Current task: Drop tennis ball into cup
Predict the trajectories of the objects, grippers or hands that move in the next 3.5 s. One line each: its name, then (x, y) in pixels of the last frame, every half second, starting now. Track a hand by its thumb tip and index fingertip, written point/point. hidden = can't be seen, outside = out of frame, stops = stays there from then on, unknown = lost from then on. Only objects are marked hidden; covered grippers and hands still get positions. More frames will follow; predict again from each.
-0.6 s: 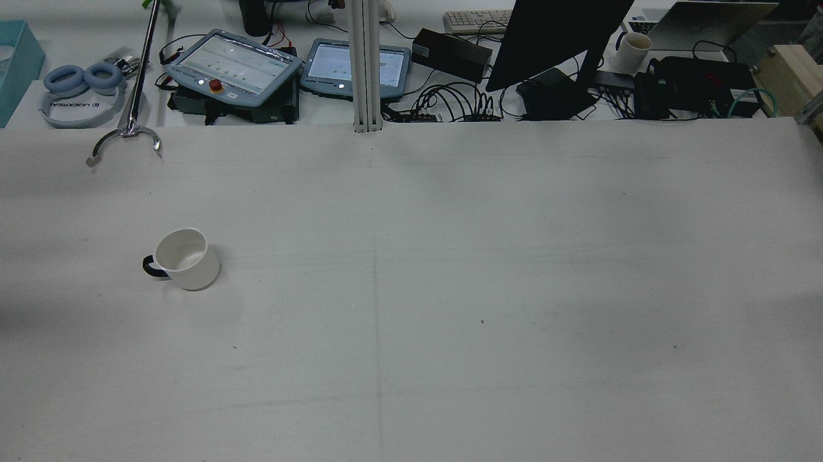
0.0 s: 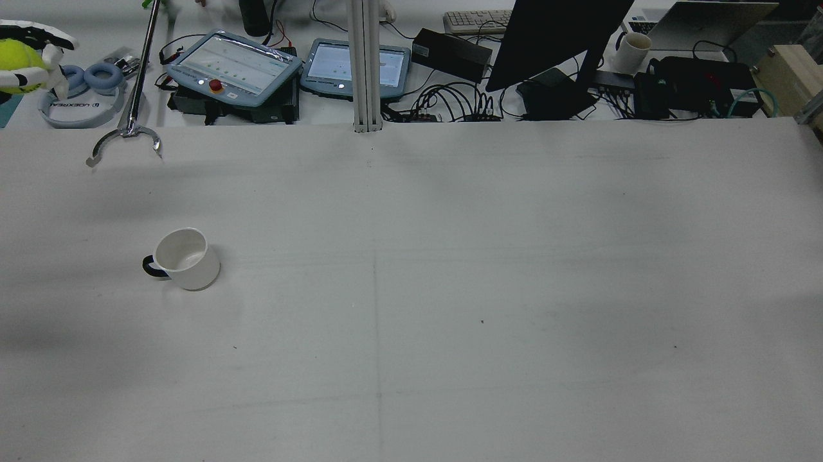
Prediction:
yellow-green tennis ball: (13, 67) (77, 129) (132, 182) (134, 182) (153, 207) (175, 239) (187, 257) (186, 258)
black and white robot hand: (46, 74)/(77, 45) (108, 137)/(141, 108) (160, 190)/(194, 158) (163, 189)/(183, 133) (154, 157)/(168, 93) (143, 117)/(153, 48) (136, 95)/(145, 24) outside

